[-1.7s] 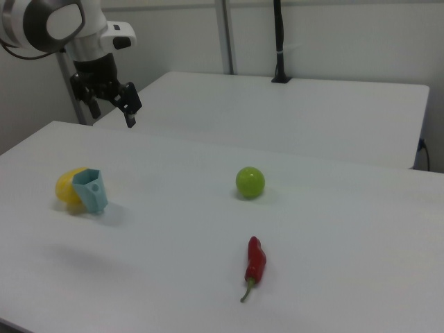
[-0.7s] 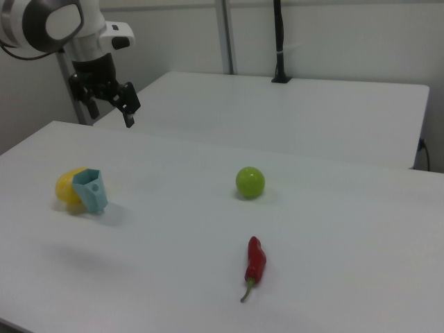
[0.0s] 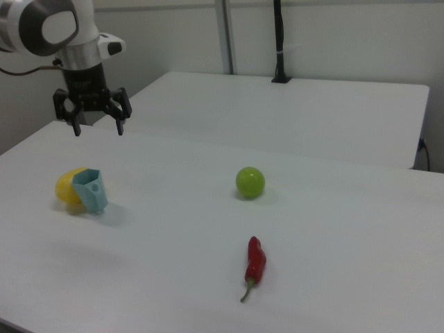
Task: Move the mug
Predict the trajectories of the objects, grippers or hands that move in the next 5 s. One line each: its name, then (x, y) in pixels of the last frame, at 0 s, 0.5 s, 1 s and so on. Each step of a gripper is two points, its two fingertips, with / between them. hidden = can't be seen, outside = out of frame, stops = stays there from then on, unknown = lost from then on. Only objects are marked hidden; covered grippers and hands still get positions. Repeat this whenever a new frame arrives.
light blue hexagonal mug: (90, 191) (90, 191) (90, 191) (91, 191) (91, 191) (92, 191) (95, 189) (97, 187) (96, 171) (97, 153) (113, 149)
gripper: (120, 134)/(81, 135) (110, 148)/(73, 151) (105, 171)/(78, 175) (110, 184)/(86, 190) (109, 192)/(91, 197) (107, 196)/(92, 201) (103, 197)/(95, 199) (103, 196)/(95, 199) (102, 180)/(93, 182) (99, 160)/(90, 161) (110, 157)/(101, 157)

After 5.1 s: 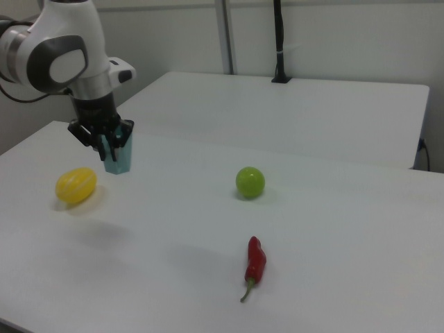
light blue hexagonal mug: (116, 148) (136, 185) (157, 222) (162, 236) (162, 239) stops
gripper: (114, 159)/(105, 159) (137, 201)/(128, 199) (151, 237)/(142, 235) (157, 257)/(148, 255) (155, 259)/(146, 257) (156, 264)/(139, 259) (150, 241)/(117, 228) (122, 173)/(95, 158) (94, 137)/(70, 124) (114, 122)/(86, 111) (141, 121)/(108, 115)

